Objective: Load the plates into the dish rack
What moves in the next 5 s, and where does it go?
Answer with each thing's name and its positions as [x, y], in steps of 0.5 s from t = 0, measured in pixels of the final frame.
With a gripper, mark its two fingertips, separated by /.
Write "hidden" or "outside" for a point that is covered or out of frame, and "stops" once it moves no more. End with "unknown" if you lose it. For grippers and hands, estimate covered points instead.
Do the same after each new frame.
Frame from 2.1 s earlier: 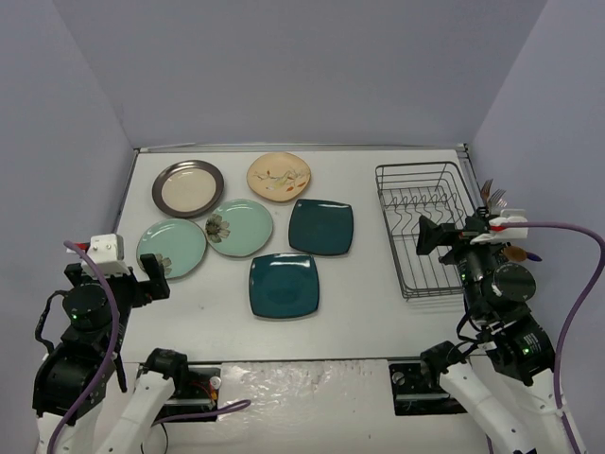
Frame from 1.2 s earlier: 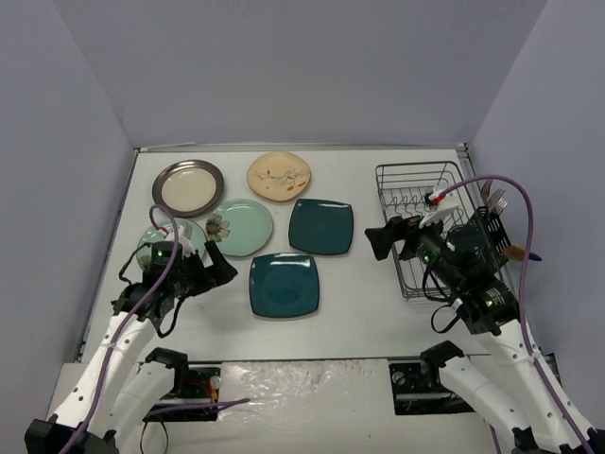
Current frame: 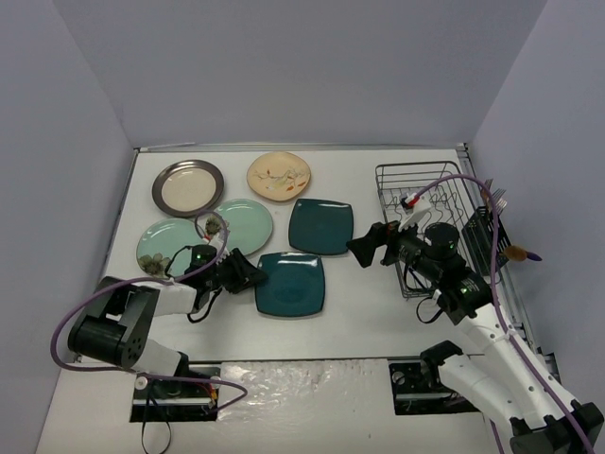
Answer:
dark teal square plate: [290, 285] [291, 286] [286, 284] [289, 276] [291, 264] [292, 259] [299, 253] [338, 228] [411, 175] [446, 185] [458, 189]
robot's left gripper: [261, 280]/[266, 277] [261, 285]/[263, 284] [255, 279]/[257, 278] [255, 270]/[256, 269] [256, 260]/[256, 259] [256, 255]/[256, 254] [254, 257]/[255, 256] [216, 251]/[241, 243] [162, 253]/[202, 249] [164, 262]/[203, 260] [163, 263]/[203, 260]
robot's right gripper: [348, 242]/[376, 232] [344, 248]/[371, 238] [325, 257]/[348, 252] [319, 261]/[339, 255] [311, 265]/[324, 257] [308, 259]/[311, 256] [313, 253]/[315, 251] [347, 228]/[351, 227] [422, 170]/[427, 169] [456, 176]/[461, 175] [467, 175]/[472, 174]

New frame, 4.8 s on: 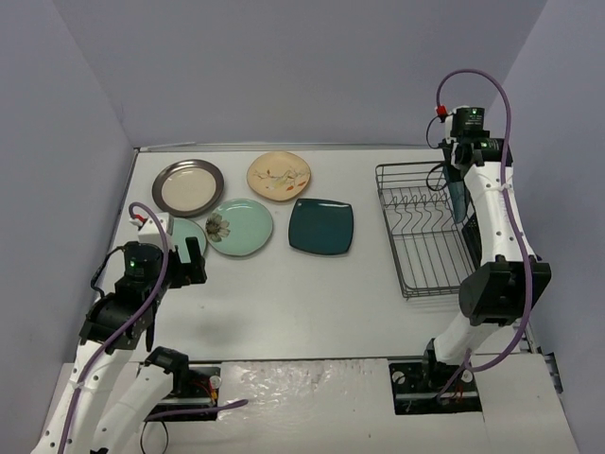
robot's left gripper: [164, 262]/[203, 260] [163, 263]/[203, 260] [162, 263]/[202, 260] [162, 263]/[202, 261] [162, 264]/[202, 261] [162, 264]/[202, 261] [202, 258]/[235, 253] [270, 257]/[296, 246] [296, 247]/[313, 232] [301, 241]/[311, 225] [303, 242]/[304, 240]
robot's right gripper: [462, 177]/[467, 175] [467, 180]/[472, 179] [459, 189]/[463, 188] [457, 189]/[461, 188] [459, 188]/[468, 187] [456, 176]/[490, 175] [399, 178]/[436, 178] [375, 207]/[404, 202] [367, 216]/[393, 207] [366, 219]/[391, 210] [365, 222]/[390, 213]

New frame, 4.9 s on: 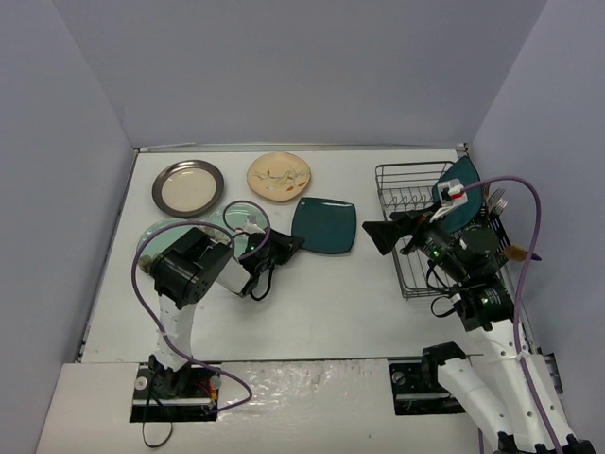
dark teal square plate: [323, 226] [318, 230] [303, 226] [291, 224] [287, 224] [285, 223] [282, 224] [308, 218] [384, 190] [441, 178] [457, 185]
robot's left gripper: [303, 242]/[304, 240] [295, 244]/[296, 242] [276, 246]/[278, 245] [261, 242]/[262, 241] [258, 242]/[259, 240] [256, 245]/[257, 243] [254, 244]/[255, 243] [239, 263]/[255, 247] [176, 243]/[214, 233] [170, 258]/[211, 258] [169, 258]/[210, 258]
robot's right gripper: [365, 222]/[391, 213] [362, 223]/[387, 214] [342, 232]/[362, 234] [319, 233]/[337, 233] [305, 236]/[318, 234] [305, 231]/[309, 230] [306, 228]/[307, 228] [326, 214]/[329, 214] [415, 165]/[419, 164] [451, 166]/[455, 165] [471, 165]/[475, 164]

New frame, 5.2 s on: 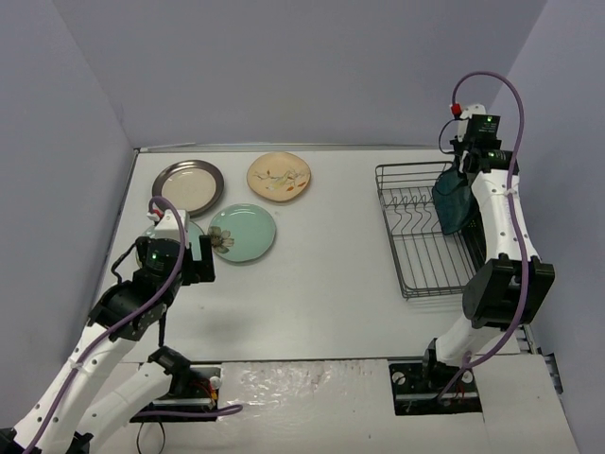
dark teal square plate: [465, 184] [461, 188] [457, 184] [447, 196] stops
robot's left gripper: [168, 259]/[209, 258] [166, 259]/[207, 259] [165, 260]/[206, 258] [164, 260]/[205, 258] [163, 260]/[203, 257] [160, 261]/[201, 257] [178, 263]/[215, 256] [208, 277]/[229, 253] [220, 263]/[232, 241] [231, 249]/[232, 245] [231, 250]/[232, 247]
robot's right gripper: [470, 169]/[474, 169] [467, 173]/[471, 172] [469, 164]/[473, 163] [456, 183]/[460, 182] [451, 185]/[455, 184] [444, 179]/[471, 177] [421, 150]/[461, 153] [348, 203]/[371, 201] [338, 222]/[358, 213] [339, 225]/[359, 216] [332, 229]/[353, 224]

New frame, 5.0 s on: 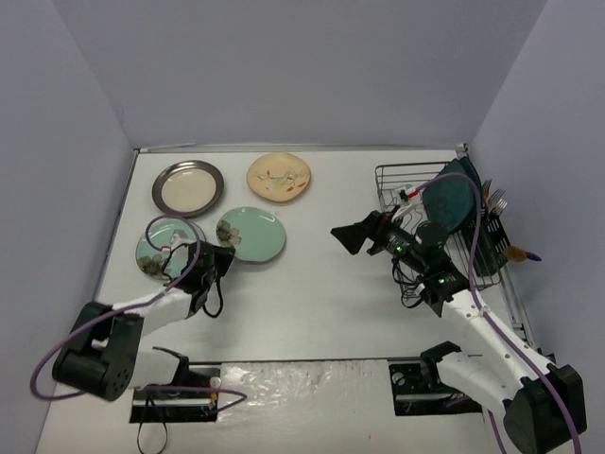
mint green flower plate: [251, 235] [261, 233] [271, 238] [272, 240] [273, 238] [274, 237] [304, 233] [396, 190] [437, 193] [435, 201] [436, 201]
robot's left gripper: [231, 250]/[232, 247] [233, 246]/[234, 244] [241, 249]/[242, 248] [240, 250]/[241, 249] [241, 247]/[243, 246] [240, 246]/[241, 245] [226, 245]/[243, 236] [169, 243]/[207, 234] [159, 261]/[199, 255] [154, 261]/[194, 254] [153, 262]/[193, 254]
robot's right gripper: [332, 229]/[353, 224] [306, 236]/[325, 234] [285, 237]/[302, 232] [294, 228]/[316, 218] [292, 238]/[311, 229] [296, 233]/[298, 232] [321, 226]/[324, 225] [406, 184]/[410, 183] [459, 178]/[463, 177] [446, 189]/[449, 188] [438, 189]/[455, 189]

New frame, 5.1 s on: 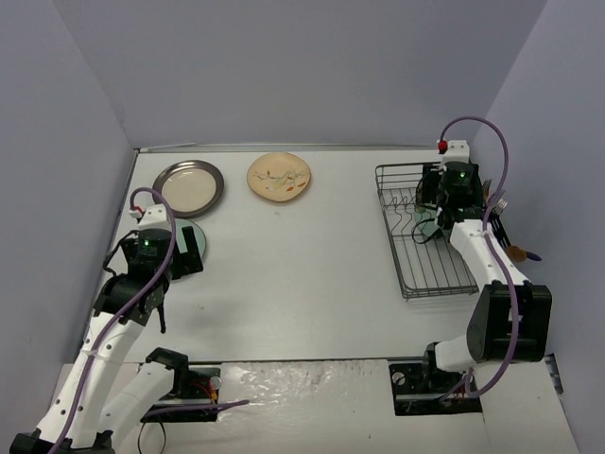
mint green flower plate: [171, 248] [171, 248] [171, 248] [171, 247] [172, 247] [174, 248] [194, 249] [228, 232] [245, 224] [268, 222] [302, 215]
robot's left gripper: [153, 262]/[193, 254] [153, 277]/[186, 257] [159, 305]/[168, 274] [160, 286]/[162, 261] [163, 273]/[163, 263] [165, 274]/[165, 272] [178, 279]/[178, 276] [198, 246]/[199, 244] [215, 240]/[216, 239] [220, 241]/[220, 240] [206, 243]/[221, 232]
robot's right gripper: [434, 188]/[461, 188] [390, 167]/[426, 167] [333, 212]/[357, 204] [327, 214]/[351, 205] [326, 215]/[350, 205] [325, 216]/[349, 207] [318, 220]/[341, 212] [286, 228]/[306, 222] [265, 231]/[284, 226] [269, 225]/[271, 224] [318, 212]/[321, 211]

